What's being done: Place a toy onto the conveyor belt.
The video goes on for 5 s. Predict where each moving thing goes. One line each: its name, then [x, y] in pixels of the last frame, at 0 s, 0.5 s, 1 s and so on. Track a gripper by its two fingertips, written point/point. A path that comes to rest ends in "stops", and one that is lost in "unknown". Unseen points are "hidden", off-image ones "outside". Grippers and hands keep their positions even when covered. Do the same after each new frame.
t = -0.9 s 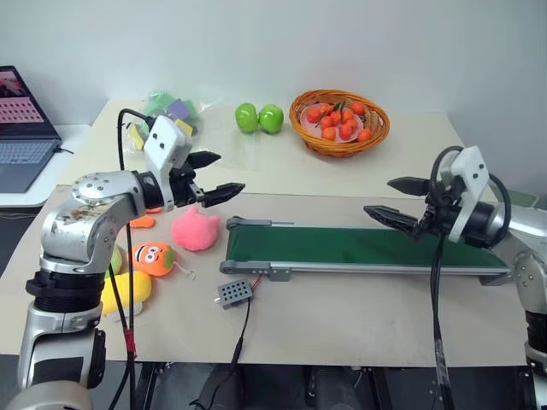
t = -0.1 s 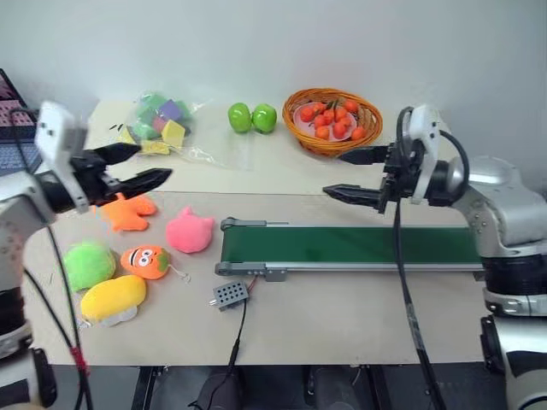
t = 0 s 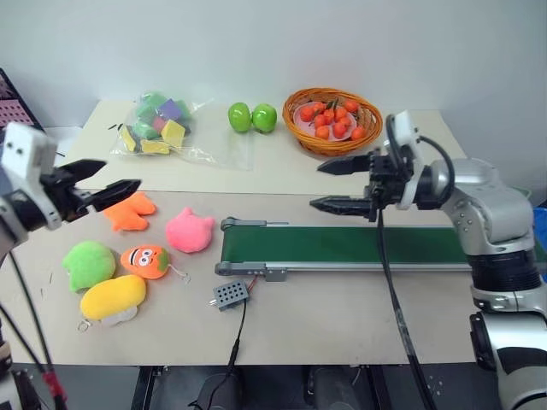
green plush toy: [91, 265] [91, 265] [91, 265] [93, 264] [86, 255] [39, 217] [147, 60] [264, 176] [268, 211] [271, 246] [312, 252]
left gripper: [107, 162]/[142, 181] [87, 202]/[109, 224] [68, 242]/[77, 267] [74, 254]/[77, 281] [76, 243]/[80, 267] [32, 217]/[38, 227] [139, 59]/[144, 67] [258, 177]/[265, 185] [259, 208]/[264, 215] [260, 239]/[263, 245] [245, 194]/[246, 227]
right gripper: [316, 169]/[309, 203] [308, 174]/[305, 210] [299, 179]/[301, 216] [299, 179]/[303, 217] [308, 172]/[309, 211] [311, 171]/[310, 209] [322, 169]/[317, 208] [340, 160]/[328, 198] [342, 158]/[329, 196] [344, 157]/[331, 194] [347, 157]/[333, 195]

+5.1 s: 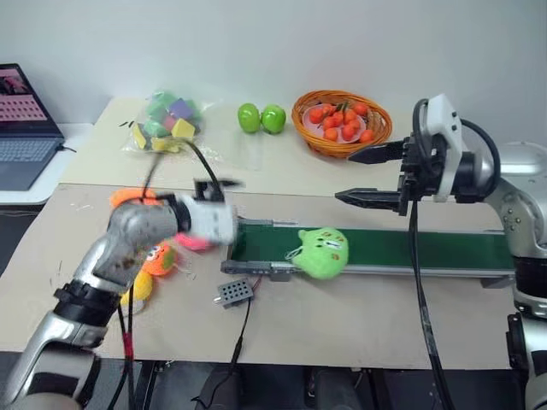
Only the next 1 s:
green plush toy: [321, 253] [373, 255] [425, 255]
left gripper: [242, 183]/[242, 222] [230, 166]/[246, 200] [239, 148]/[258, 182]
right gripper: [348, 157]/[334, 196] [403, 189]/[393, 225] [432, 179]/[413, 212]

